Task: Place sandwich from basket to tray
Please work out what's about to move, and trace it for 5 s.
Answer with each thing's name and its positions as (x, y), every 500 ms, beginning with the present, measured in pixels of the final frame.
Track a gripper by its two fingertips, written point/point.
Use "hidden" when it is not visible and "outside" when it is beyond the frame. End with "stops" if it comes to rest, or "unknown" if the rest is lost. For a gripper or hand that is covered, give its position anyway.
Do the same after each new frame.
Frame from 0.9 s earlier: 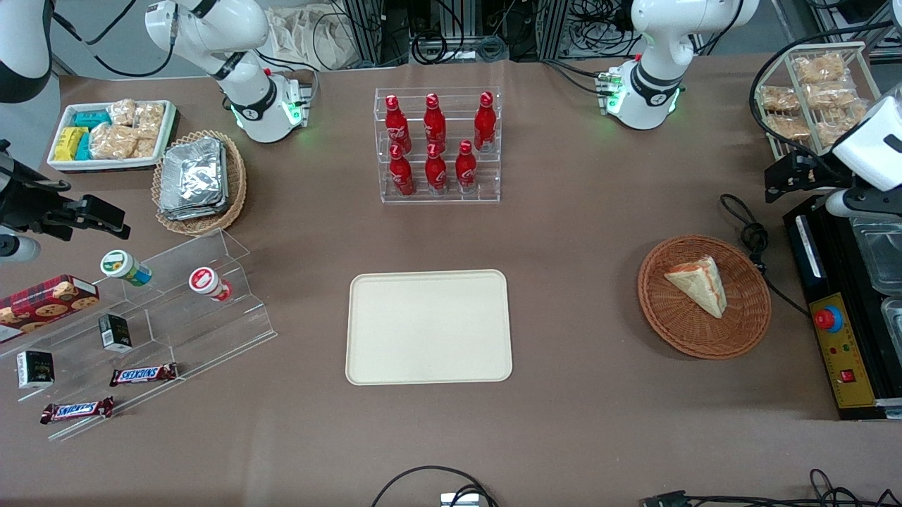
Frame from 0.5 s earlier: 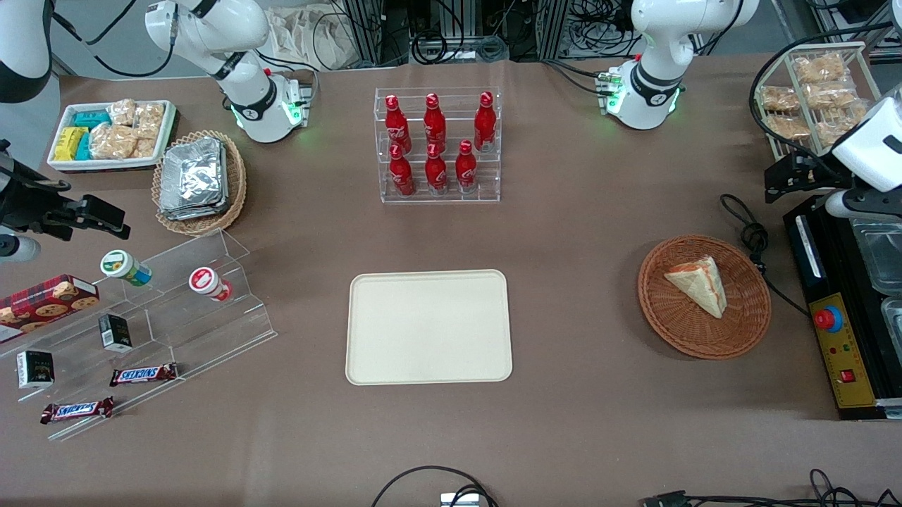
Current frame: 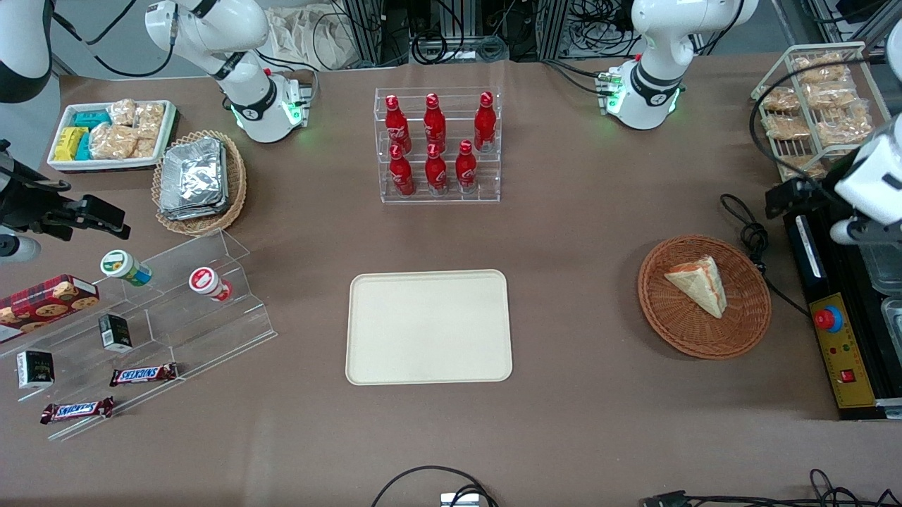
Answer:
triangular sandwich: (699, 284) (699, 284) (699, 284) (699, 284) (699, 284) (699, 284) (699, 287) (696, 283) (661, 279) (597, 283) (545, 295)
gripper: (770, 214)/(829, 214) (746, 253)/(791, 240) (717, 268)/(753, 249) (706, 279)/(736, 257) (692, 284)/(719, 261) (688, 288)/(712, 266) (691, 285)/(702, 275) (691, 278)/(701, 271) (664, 263)/(673, 261) (597, 260)/(607, 260) (541, 269)/(551, 269)

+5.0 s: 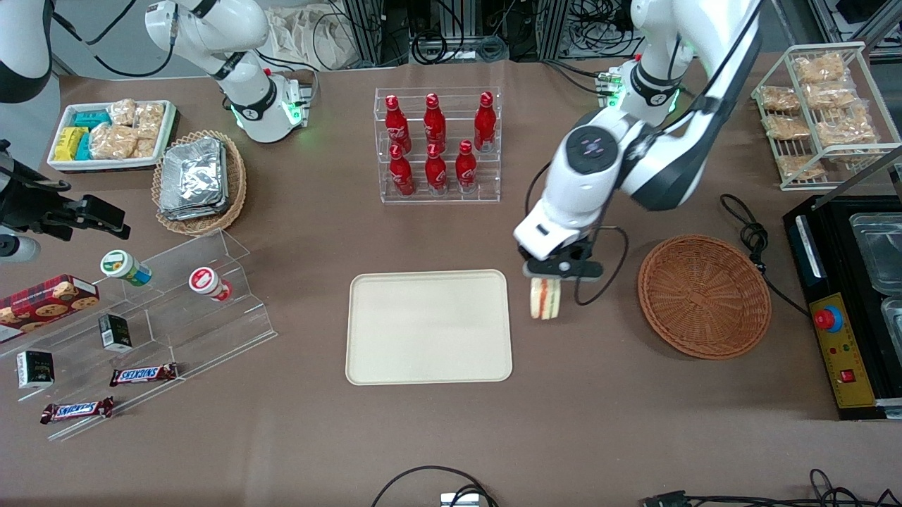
triangular sandwich: (545, 294) (497, 317) (488, 317) stops
gripper: (542, 268)/(552, 269) (493, 292)/(503, 293) (487, 296)/(496, 296) (482, 299)/(491, 300) (484, 302)/(493, 302) (478, 302)/(499, 304) (471, 309)/(509, 309) (523, 318)/(568, 307) (591, 317)/(641, 300) (645, 302)/(699, 286) (722, 265)/(783, 258)

